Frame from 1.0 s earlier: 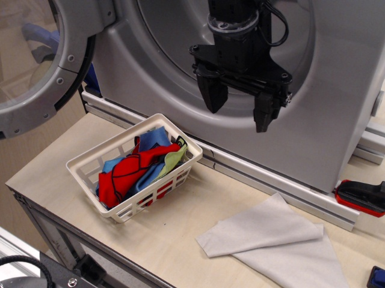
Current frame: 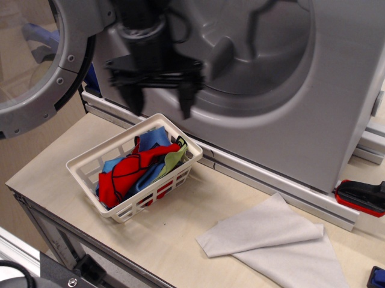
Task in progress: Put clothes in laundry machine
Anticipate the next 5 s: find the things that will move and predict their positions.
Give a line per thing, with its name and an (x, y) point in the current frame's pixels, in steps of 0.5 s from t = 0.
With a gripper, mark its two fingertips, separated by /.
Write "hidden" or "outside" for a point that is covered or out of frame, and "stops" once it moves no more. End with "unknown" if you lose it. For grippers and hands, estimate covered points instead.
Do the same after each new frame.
red cloth: (132, 173) (132, 173) (132, 173) (134, 177) (137, 180) (141, 175) (148, 157) (177, 118) (217, 71) (241, 60) (249, 56)
green cloth with black trim: (170, 162) (170, 162) (170, 162) (164, 169) (159, 175) (161, 173) (161, 155) (182, 113) (217, 67) (242, 57) (249, 57)
dark blue cloth: (150, 156) (150, 156) (150, 156) (152, 157) (153, 158) (154, 159) (158, 148) (184, 113) (225, 68) (250, 56) (256, 53)
bright blue cloth: (123, 176) (123, 176) (123, 176) (123, 180) (123, 184) (124, 185) (128, 179) stops
black robot gripper: (137, 115)/(186, 118) (123, 139)/(170, 136) (109, 164)/(155, 155) (112, 185)/(154, 172) (124, 194)/(156, 183) (130, 189)/(147, 183) (133, 166)/(146, 161) (156, 120)/(170, 117) (194, 68)/(208, 68) (218, 62)/(231, 62) (227, 62)/(240, 60)

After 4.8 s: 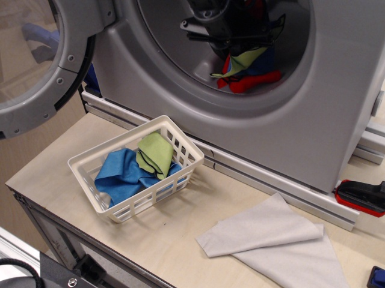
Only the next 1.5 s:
red cloth: (248, 57) (251, 56) (242, 58) (236, 49)
green cloth with black trim: (248, 56) (252, 57) (254, 77) (260, 85)
black robot gripper: (226, 62)/(238, 61) (230, 61)/(243, 60) (215, 74)/(248, 78) (192, 89)/(233, 95)

